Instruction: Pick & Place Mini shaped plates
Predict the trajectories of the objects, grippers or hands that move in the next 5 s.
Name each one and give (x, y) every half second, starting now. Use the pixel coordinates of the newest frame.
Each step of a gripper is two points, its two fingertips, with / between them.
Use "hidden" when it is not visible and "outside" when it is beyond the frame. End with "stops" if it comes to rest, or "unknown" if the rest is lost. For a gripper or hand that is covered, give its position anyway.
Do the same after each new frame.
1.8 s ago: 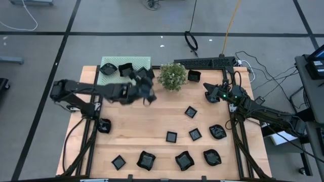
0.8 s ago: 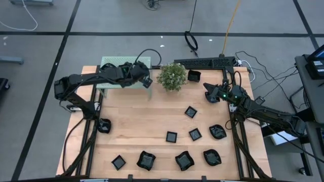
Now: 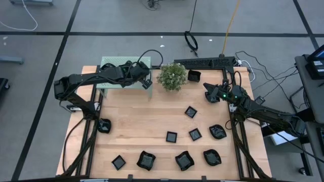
robot's left gripper: (144, 72)/(144, 72) (143, 74)/(143, 74) (142, 72)/(144, 74) (143, 70)/(145, 73) (150, 74)/(153, 76) (144, 101)/(147, 103) (127, 133)/(130, 135) (117, 152)/(119, 155) (119, 166)/(121, 169) (123, 166)/(124, 167) (134, 153)/(134, 153)

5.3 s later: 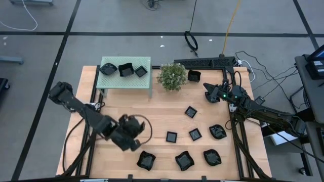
small black square plate: (139, 128) (149, 102) hidden hidden hidden hidden hidden hidden hidden (140, 71) (140, 71)
robot's left gripper: (142, 132)/(142, 132) (152, 105)/(152, 105) (149, 71)/(149, 71) (145, 71)/(145, 71) (144, 70)/(144, 70) (141, 71)/(141, 72) (141, 71)/(141, 72) (140, 71)/(141, 72) (143, 69)/(146, 72) (124, 92)/(127, 95) (109, 115)/(113, 117)

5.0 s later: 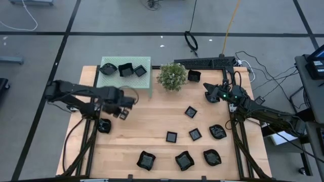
black leaf-shaped plate: (104, 126) (104, 126) (105, 126) (113, 127) (123, 122) (129, 119) (129, 119) stops
robot's left gripper: (109, 115)/(113, 117) (105, 129)/(110, 129) (104, 130)/(109, 131) (111, 131)/(115, 132) (130, 123)/(133, 124) (136, 124)/(139, 126) (136, 123)/(138, 126) (136, 124)/(137, 125) (138, 122)/(138, 122) (137, 121)/(141, 124) (134, 120)/(139, 123)

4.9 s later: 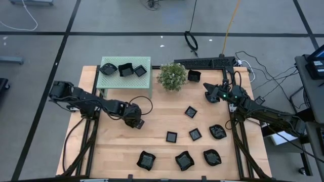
black leaf-shaped plate: (132, 120) (129, 117) (129, 117) (129, 117) (129, 116) (129, 112) (126, 101) (122, 84) (115, 68) (111, 65) (110, 66)
robot's left gripper: (135, 121)/(140, 124) (129, 112)/(133, 117) (131, 117)/(137, 120) (129, 117)/(135, 121) (130, 118)/(130, 119) (130, 115)/(130, 115) (127, 107)/(127, 107) (127, 88)/(127, 88) (116, 68)/(116, 68) (113, 67)/(113, 67) (110, 67)/(110, 67)

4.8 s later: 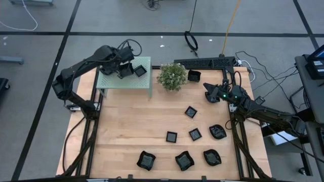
robot's left gripper: (111, 66)/(112, 66) (110, 67)/(110, 67) (104, 73)/(104, 74) (106, 73)/(106, 73) (106, 73)/(106, 73) (105, 72)/(105, 72) (106, 73)/(106, 73) (107, 67)/(105, 71) (112, 64)/(111, 70) (133, 71)/(137, 75) (140, 90)/(142, 95)

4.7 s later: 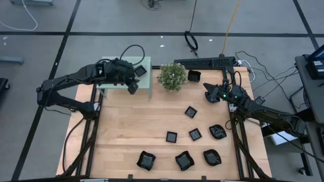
black wavy-edged plate: (146, 161) (146, 161) (146, 161) (146, 161) (149, 151) (151, 141) (153, 131) (144, 110) (136, 89) (127, 67) (127, 69)
robot's left gripper: (137, 76)/(140, 81) (141, 103)/(143, 108) (138, 133)/(136, 139) (149, 150)/(146, 156) (152, 153)/(149, 159) (149, 157)/(149, 157) (155, 124)/(155, 125) (144, 86)/(144, 86) (130, 63)/(131, 63) (121, 65)/(121, 65) (119, 66)/(120, 66)

